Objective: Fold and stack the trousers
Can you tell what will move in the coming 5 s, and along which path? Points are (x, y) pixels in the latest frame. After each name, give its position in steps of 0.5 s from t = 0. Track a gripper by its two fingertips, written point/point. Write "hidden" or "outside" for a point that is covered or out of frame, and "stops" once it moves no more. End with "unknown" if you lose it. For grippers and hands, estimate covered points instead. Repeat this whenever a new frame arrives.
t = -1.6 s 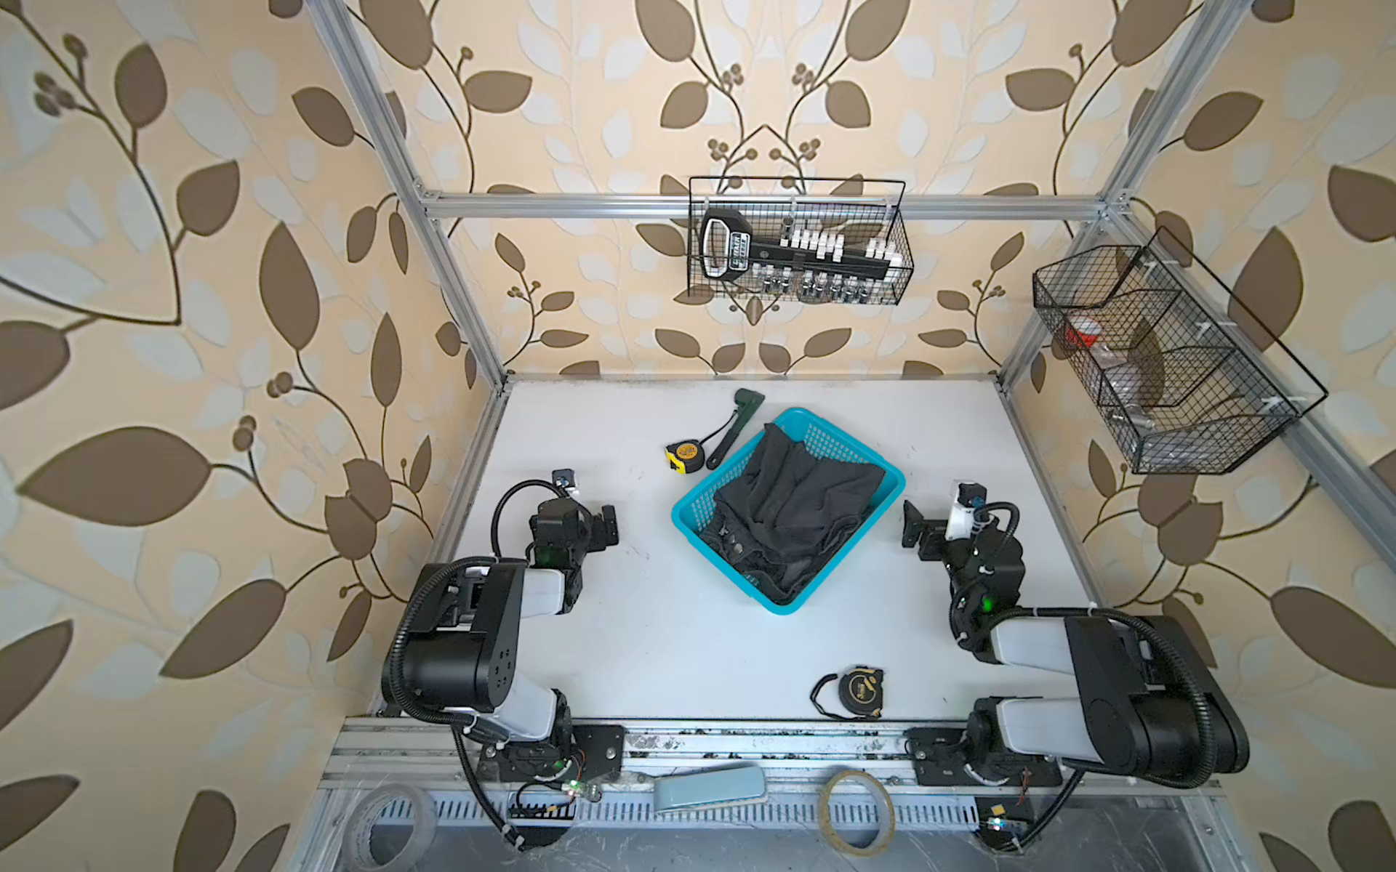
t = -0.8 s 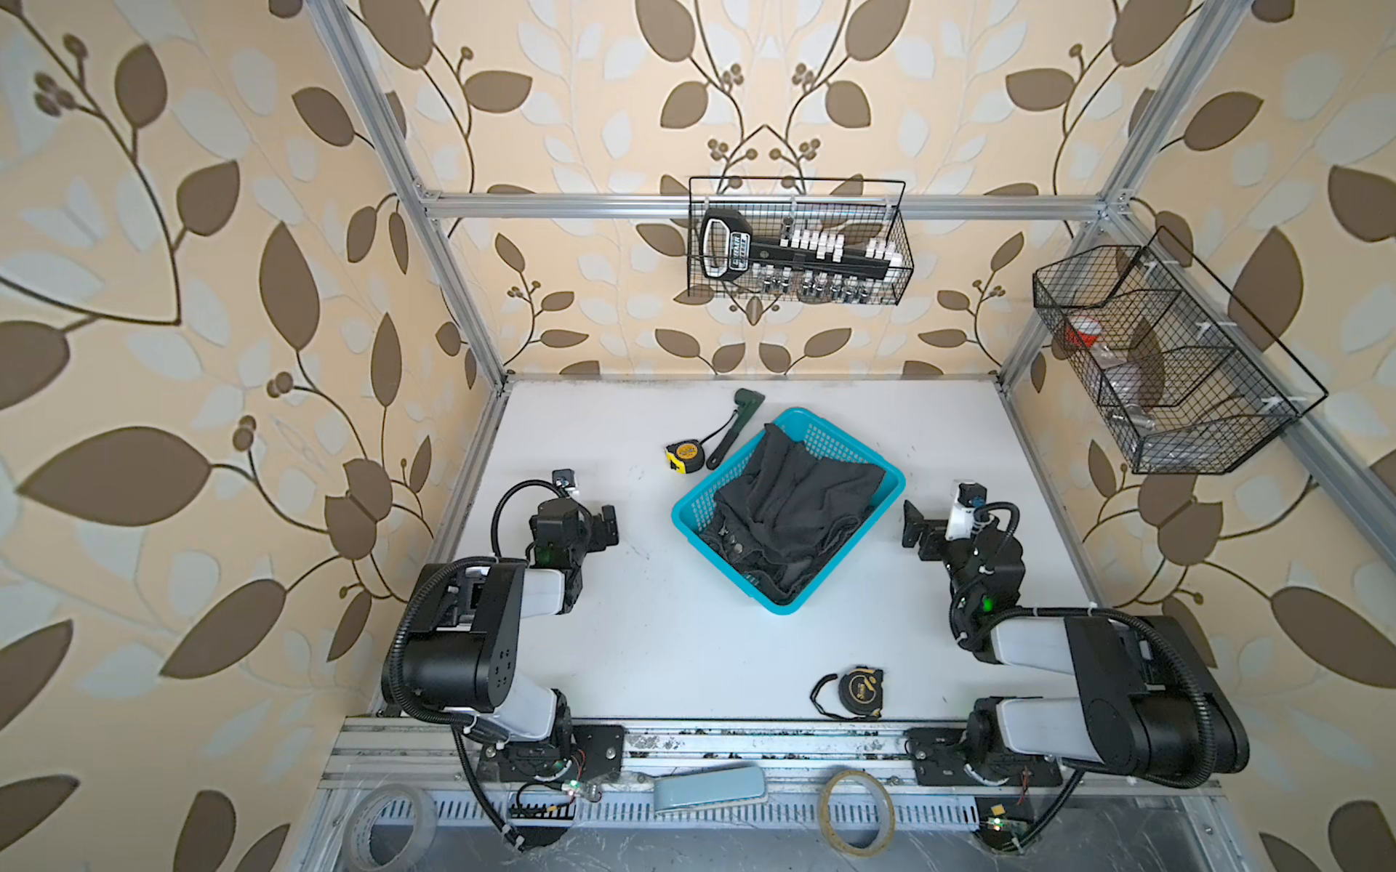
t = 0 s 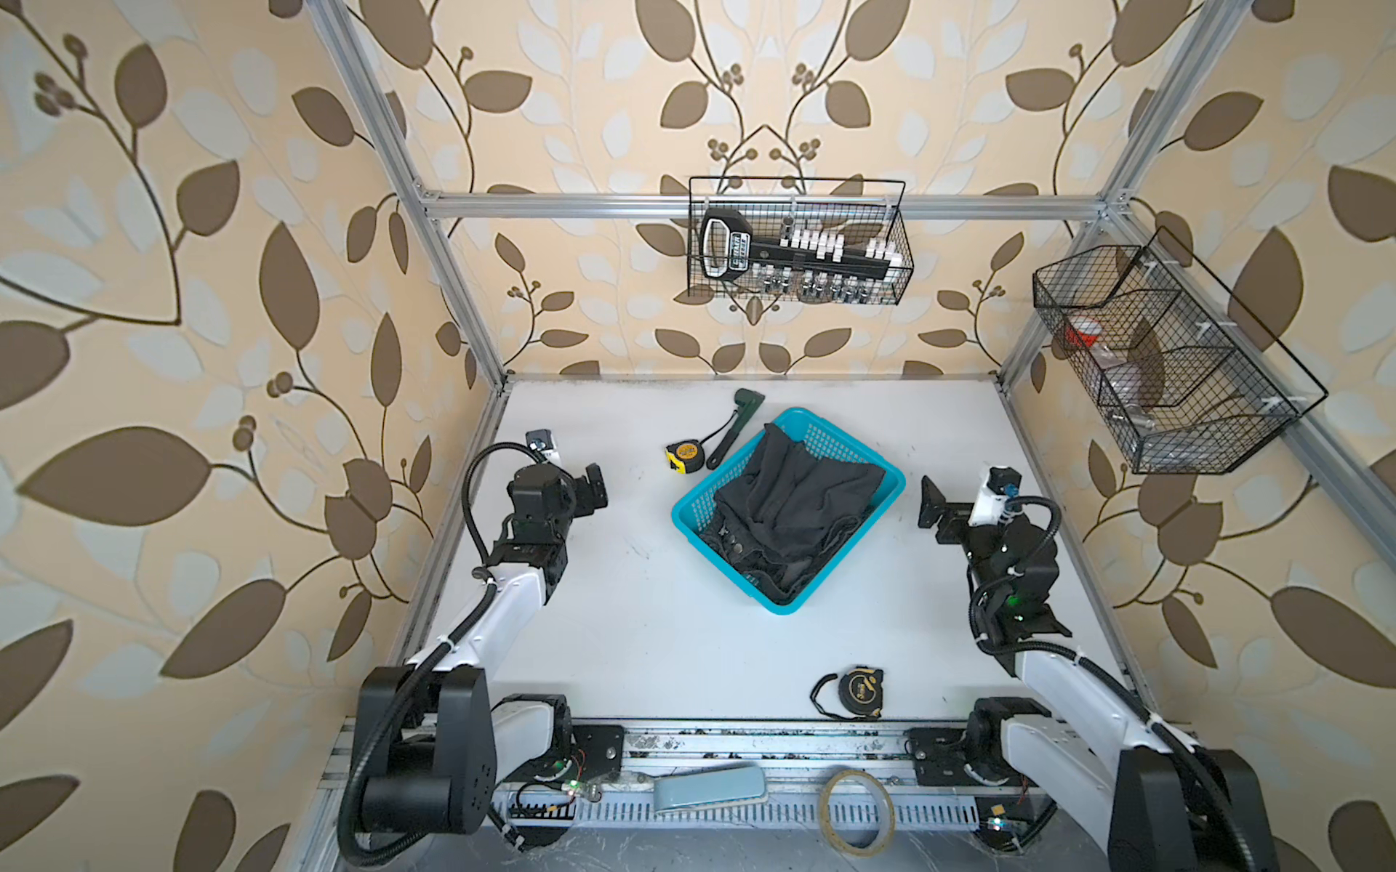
dark grey trousers: (790, 512) (790, 512) (790, 512) (790, 512) (790, 514) (789, 518) (784, 520) (759, 505) (730, 485) (657, 492) (643, 546)
teal plastic basket: (787, 508) (787, 508) (787, 508) (787, 508) (787, 508) (787, 508) (784, 512) (803, 499) (834, 477) (863, 453) (868, 423)
robot's left gripper: (539, 477)/(593, 467) (618, 458)/(672, 453) (741, 489)/(793, 492) (755, 508)/(806, 512) (746, 515)/(794, 524) (775, 524)/(777, 524) (764, 523)/(767, 524) (757, 494)/(761, 495) (699, 446)/(702, 447) (605, 449)/(609, 450) (669, 512)/(672, 512)
robot's right gripper: (924, 479)/(982, 479) (900, 465)/(949, 457) (883, 474)/(926, 467) (876, 471)/(918, 465) (870, 475)/(911, 469) (870, 468)/(908, 464) (860, 461)/(889, 455) (863, 471)/(874, 467) (917, 468)/(927, 466) (952, 471)/(962, 472) (949, 444)/(960, 446)

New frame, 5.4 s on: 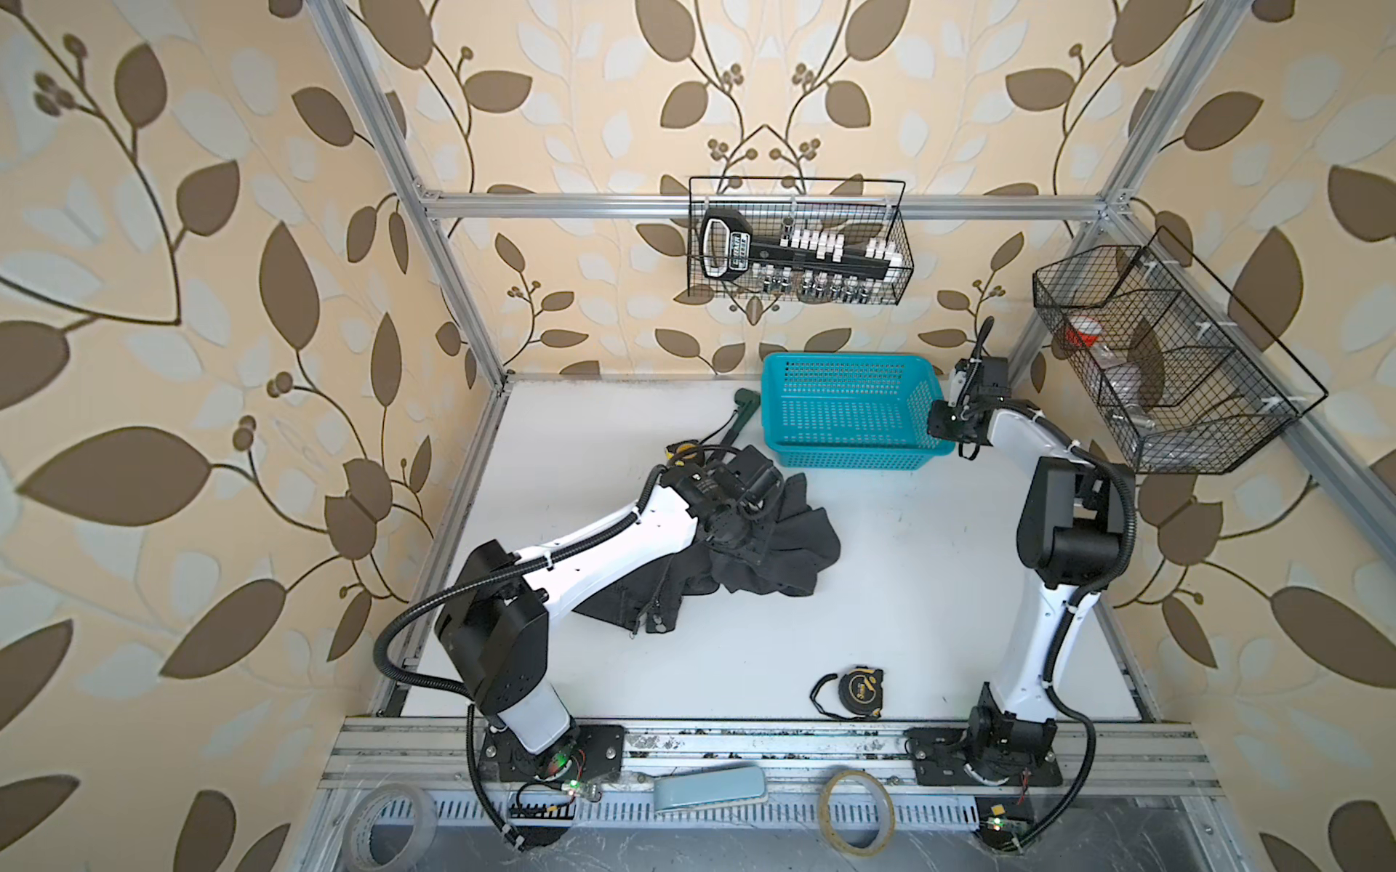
dark grey trousers: (722, 549) (753, 556) (754, 552) (751, 545) (753, 543) (758, 543) (758, 543) (749, 548) (760, 571) stops
robot's left gripper: (750, 544)/(754, 545) (797, 547)/(803, 550) (761, 514)/(808, 539) (627, 554)/(678, 559) (614, 614)/(662, 608) (644, 597)/(653, 595) (633, 526)/(634, 526) (599, 452)/(600, 452) (573, 522)/(574, 522) (561, 560)/(568, 559) (536, 527)/(586, 507)
robot's right gripper: (933, 422)/(945, 425) (935, 412)/(960, 417) (903, 427)/(937, 429) (817, 520)/(853, 504) (790, 550)/(826, 532) (803, 558)/(818, 552) (826, 553)/(827, 552) (905, 518)/(906, 518) (945, 546)/(946, 546) (937, 558)/(967, 568) (900, 524)/(933, 506)

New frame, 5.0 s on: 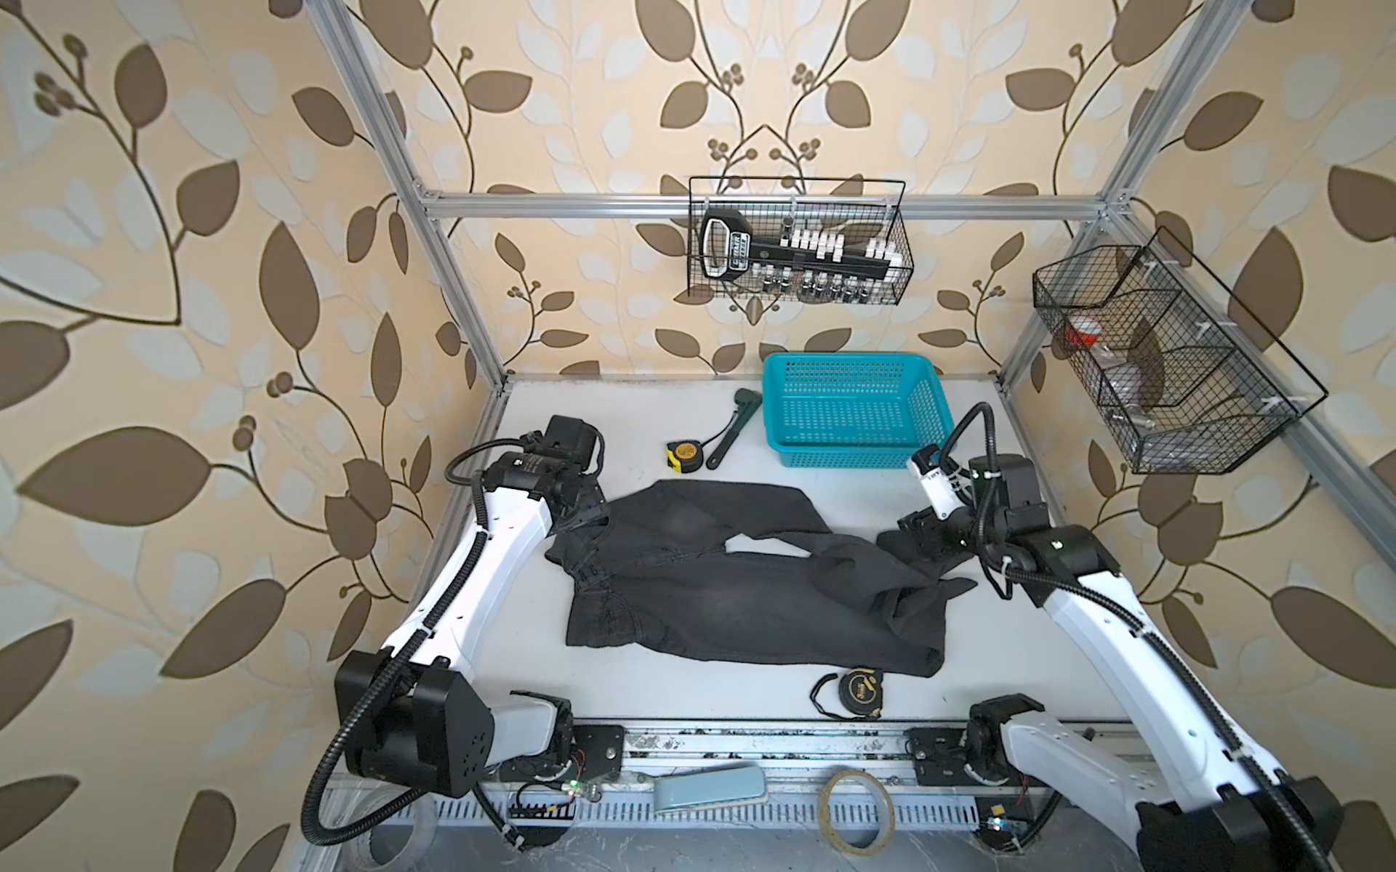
robot's left gripper: (536, 527)/(586, 507) (561, 530)/(598, 497) (566, 562)/(599, 528) (551, 543)/(582, 505) (565, 548)/(592, 511) (570, 542)/(591, 515) (578, 530)/(579, 528) (547, 467)/(549, 466) (514, 453)/(517, 452) (559, 464)/(560, 464) (559, 471)/(564, 470)
robot's right gripper: (900, 524)/(933, 506) (895, 551)/(922, 527) (897, 576)/(910, 556) (913, 550)/(914, 549) (922, 547)/(922, 546) (922, 549)/(922, 549) (921, 544)/(922, 543) (946, 517)/(947, 517) (980, 503)/(980, 503) (943, 485)/(944, 484) (917, 477)/(918, 477)

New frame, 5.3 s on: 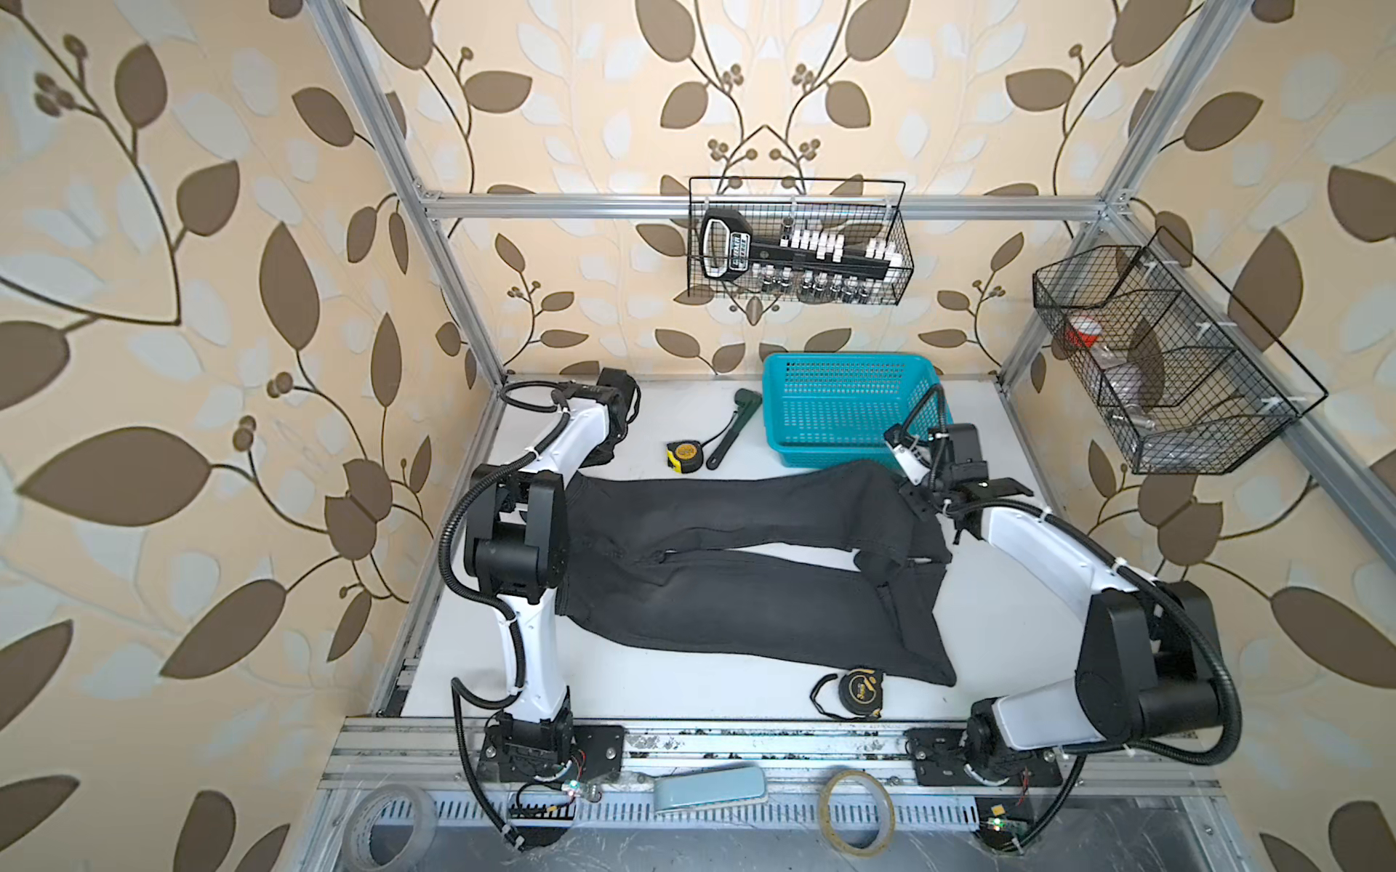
robot's left gripper: (546, 462)/(577, 457) (580, 515)/(620, 504) (586, 537)/(625, 525) (582, 544)/(622, 532) (574, 546)/(614, 536) (567, 545)/(607, 537) (571, 530)/(612, 521) (597, 532)/(638, 521) (597, 539)/(638, 528) (594, 550)/(635, 540) (594, 550)/(635, 540)
robot's right gripper: (910, 486)/(929, 472) (954, 517)/(985, 512) (932, 538)/(958, 535) (941, 548)/(942, 548) (988, 512)/(989, 512) (988, 476)/(1000, 468) (978, 463)/(1010, 461) (942, 527)/(970, 546) (913, 496)/(921, 499) (917, 508)/(923, 506) (929, 504)/(934, 501)

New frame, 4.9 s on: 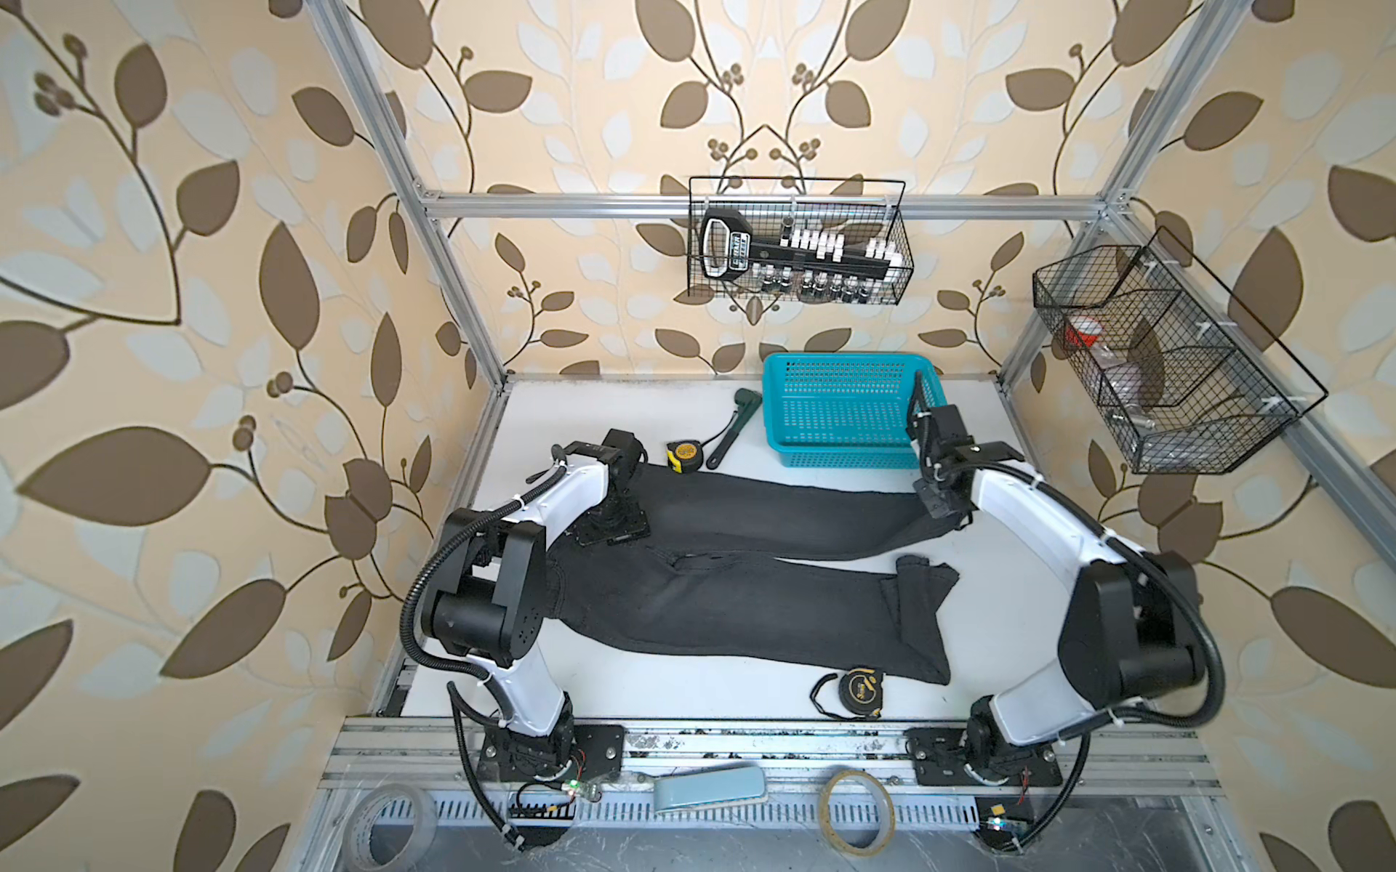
robot's left gripper: (594, 550)/(635, 540) (594, 550)/(635, 541) (594, 552)/(635, 543) (598, 530)/(640, 521) (623, 514)/(662, 502) (618, 525)/(654, 511) (584, 532)/(620, 516) (571, 521)/(609, 505) (559, 549)/(603, 523) (558, 620)/(600, 588) (561, 624)/(601, 592)
robot's right gripper: (951, 495)/(957, 491) (860, 521)/(873, 506) (898, 490)/(929, 481) (920, 522)/(946, 530) (921, 519)/(925, 521) (996, 516)/(999, 517) (1038, 549)/(1051, 555) (984, 507)/(1017, 521) (886, 545)/(924, 553) (881, 584)/(917, 589) (907, 567)/(914, 570)

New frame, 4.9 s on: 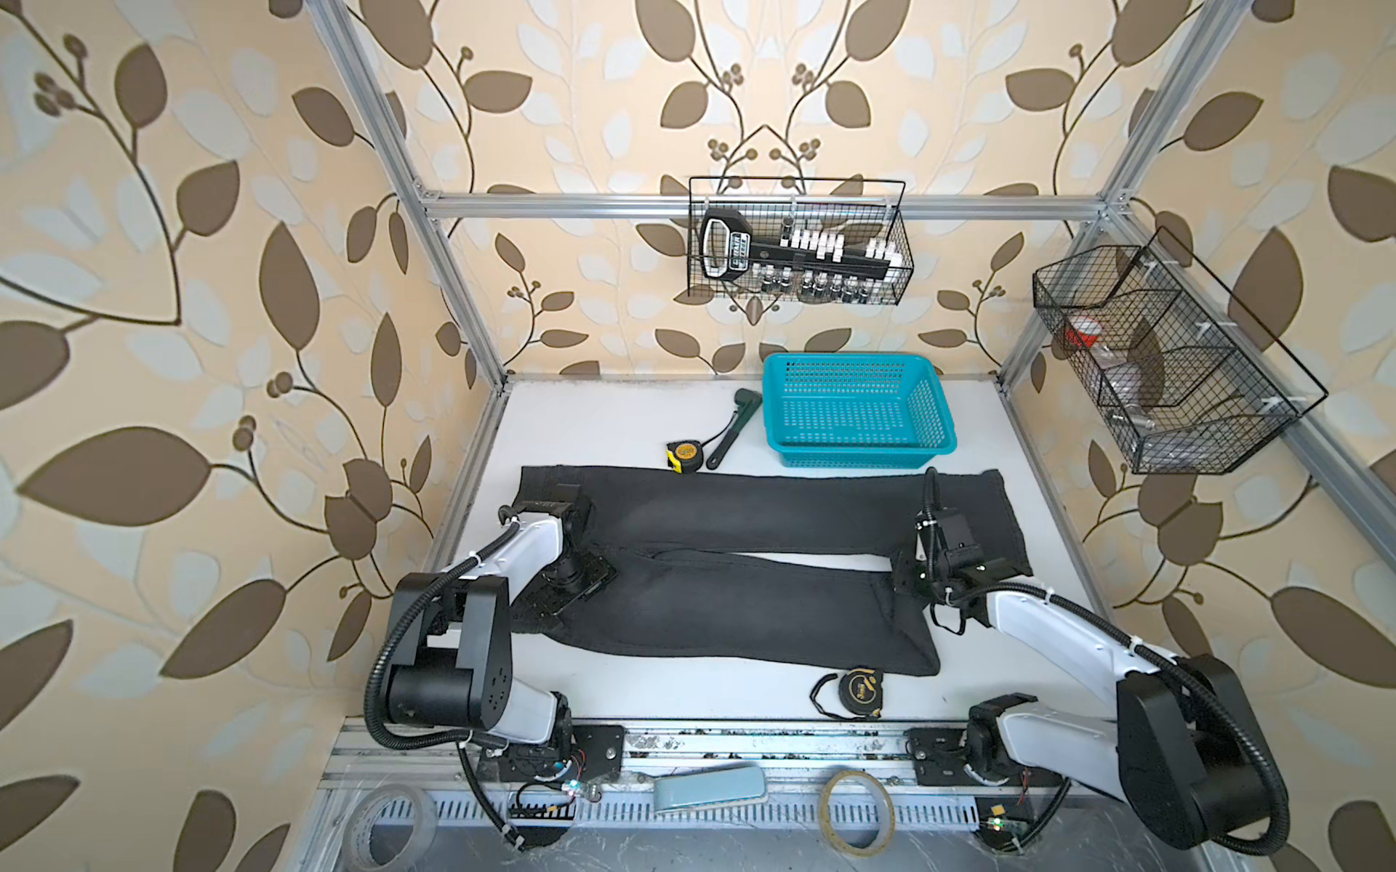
dark grey trousers: (748, 560) (757, 562) (768, 564) (779, 566) stops
robot's left gripper: (560, 623)/(601, 591) (561, 623)/(602, 591) (562, 621)/(602, 590) (563, 609)/(603, 578) (564, 599)/(604, 569) (560, 593)/(601, 563) (535, 579)/(579, 547) (515, 640)/(544, 594) (530, 652)/(552, 609) (539, 622)/(543, 614) (536, 604)/(537, 603)
robot's right gripper: (898, 574)/(908, 577) (988, 567)/(994, 572) (1033, 625)/(1045, 642) (1053, 581)/(1079, 618) (972, 559)/(994, 581) (989, 565)/(1008, 586) (1020, 564)/(1038, 588) (1005, 519)/(1035, 551) (979, 574)/(1012, 620) (1005, 632)/(1031, 684) (992, 651)/(1012, 692)

